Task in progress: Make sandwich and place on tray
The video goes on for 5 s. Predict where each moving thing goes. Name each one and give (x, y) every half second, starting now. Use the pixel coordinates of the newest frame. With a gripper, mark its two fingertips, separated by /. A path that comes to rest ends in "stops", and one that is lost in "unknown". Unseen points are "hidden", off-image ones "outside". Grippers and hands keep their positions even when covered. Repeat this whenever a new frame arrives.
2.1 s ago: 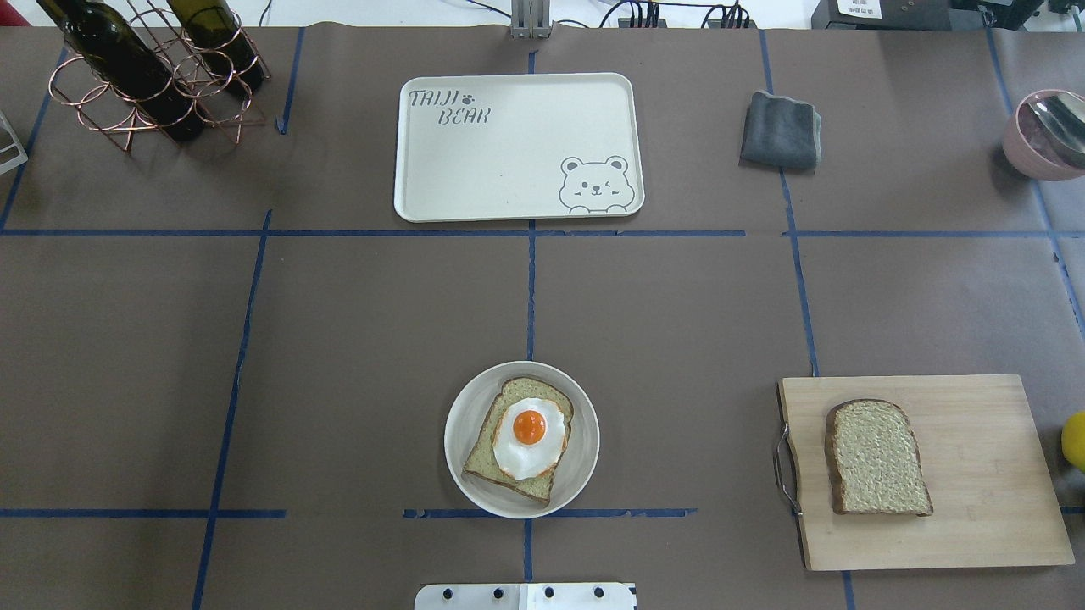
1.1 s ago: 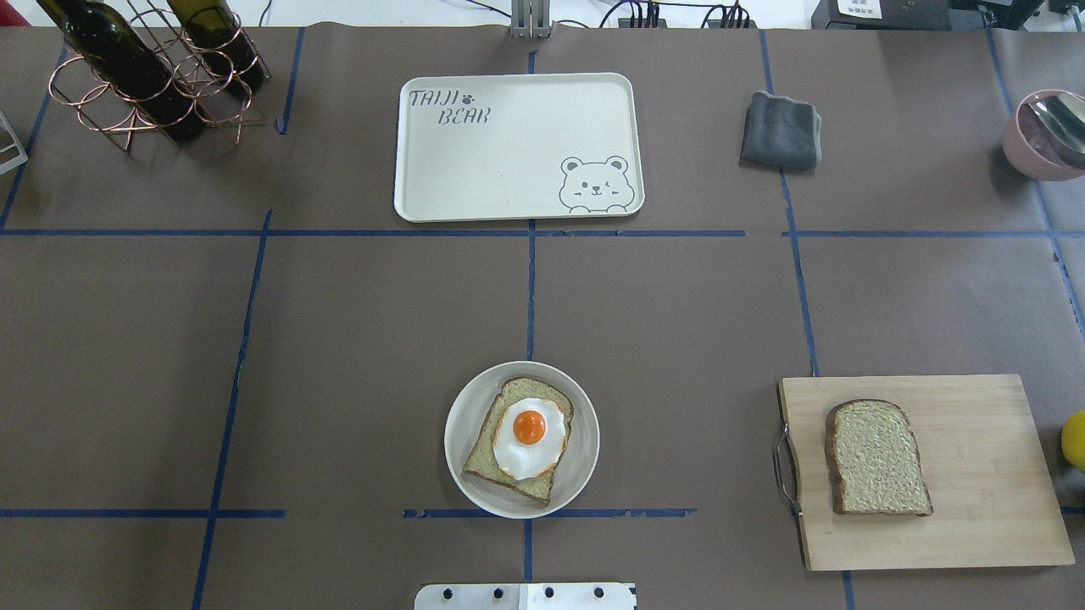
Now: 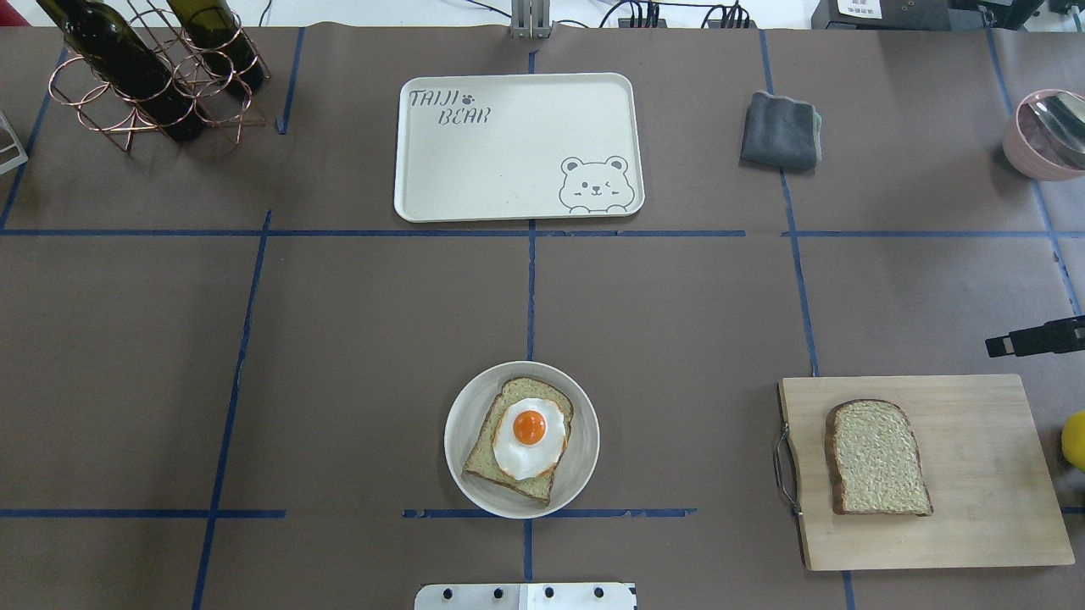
plain bread slice: (876, 457) (876, 457) (876, 457) (876, 457) (876, 457) (876, 457) (868, 457) (860, 457) (826, 449) (740, 423) (654, 396)
robot's right gripper: (988, 349)/(1038, 340) (914, 399)/(966, 399) (890, 431)/(928, 431) (895, 447)/(923, 446) (892, 458)/(920, 457) (899, 460)/(922, 459) (908, 459)/(912, 459) (903, 455)/(906, 455) (878, 453)/(881, 453) (809, 437)/(811, 437) (693, 399)/(695, 400)

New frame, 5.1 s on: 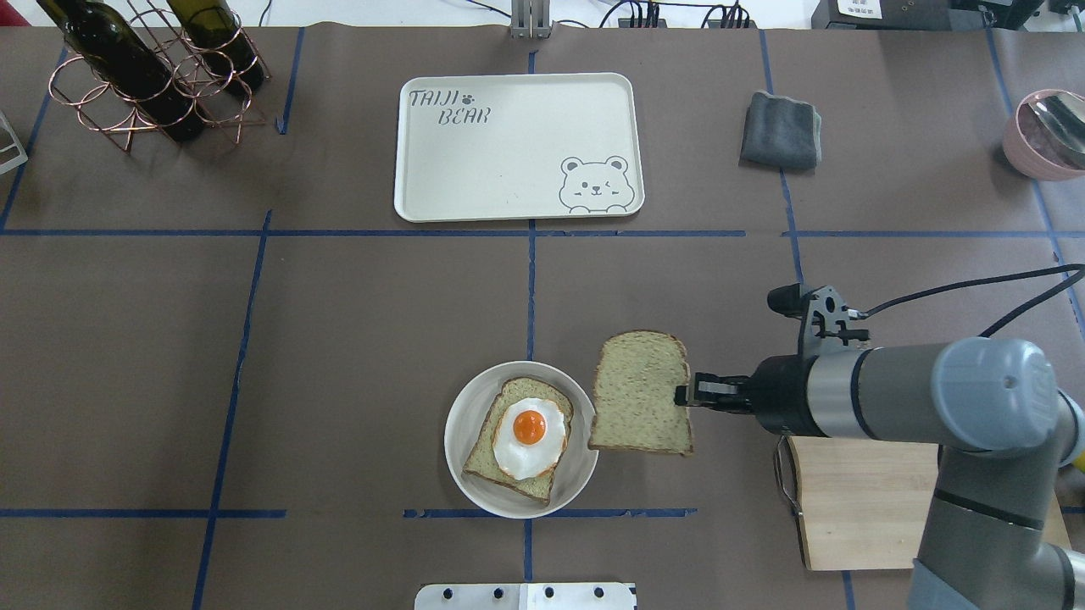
plain bread slice: (643, 393) (550, 408) (512, 429) stops
robot's left gripper: outside outside outside outside outside outside outside outside outside (75, 246)/(129, 259) (288, 350)/(346, 340)
robot's right gripper: (678, 397)/(681, 397) (570, 404)/(572, 405) (546, 434)/(548, 435) (549, 436)/(552, 437) (542, 433)/(562, 439) (548, 401)/(603, 417) (630, 340)/(695, 344) (813, 276)/(875, 258) (1014, 257)/(1071, 226) outside outside

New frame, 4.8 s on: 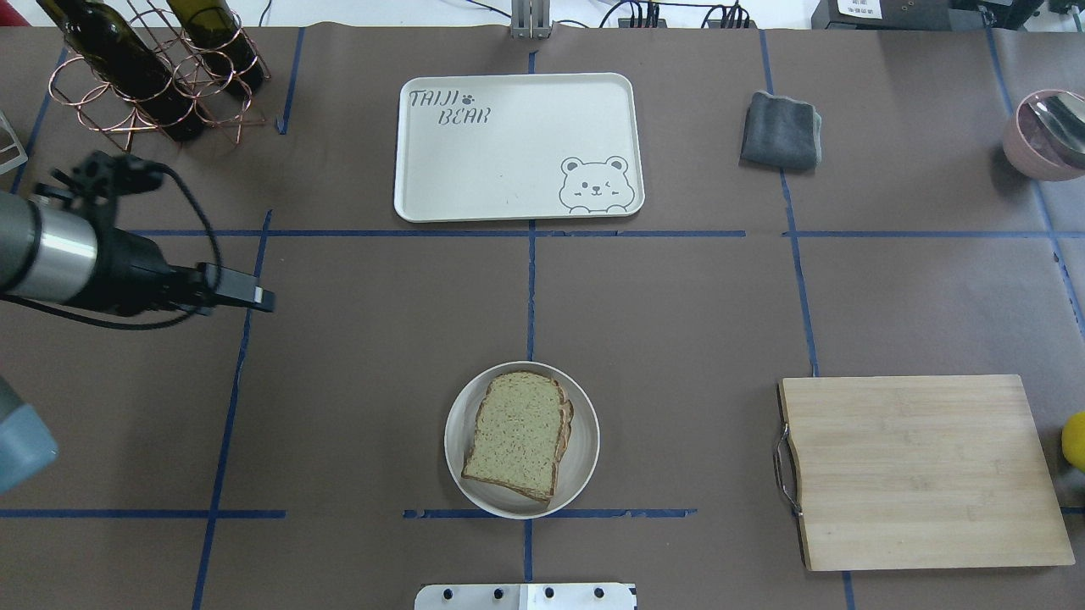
plain bread slice: (515, 434) (515, 434) (515, 434) (515, 434) (515, 434) (514, 429) (519, 427) (522, 399) (498, 304) (494, 228) (508, 169)
round white plate: (522, 439) (522, 439) (522, 439) (522, 439) (522, 439) (521, 436) (526, 434) (528, 407) (504, 314) (498, 237) (512, 178)
bread slice with egg topping: (520, 441) (520, 441) (520, 441) (520, 441) (520, 441) (519, 436) (524, 433) (527, 406) (503, 312) (498, 236) (512, 178)
robot's left gripper: (208, 303)/(265, 301) (352, 406)/(411, 394) (406, 425)/(450, 417) (426, 432)/(457, 427) (437, 440)/(462, 436) (451, 439)/(454, 439) (455, 440)/(457, 440) (456, 414)/(458, 414) (426, 324)/(428, 323) (418, 237)/(420, 237) (435, 181)/(437, 180)

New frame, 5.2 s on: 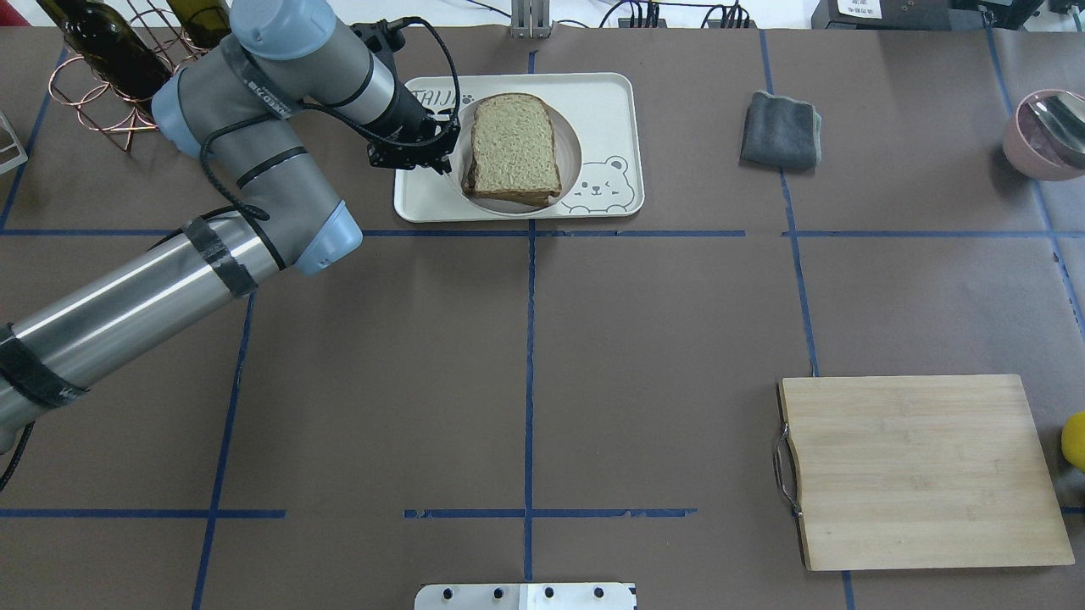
robot's left gripper: (447, 167)/(449, 166) (463, 153)/(465, 152) (460, 155)/(461, 155) (450, 160)/(467, 153) (442, 153)/(485, 137) (423, 149)/(477, 132) (352, 172)/(409, 165) (188, 148)/(251, 161) outside outside outside

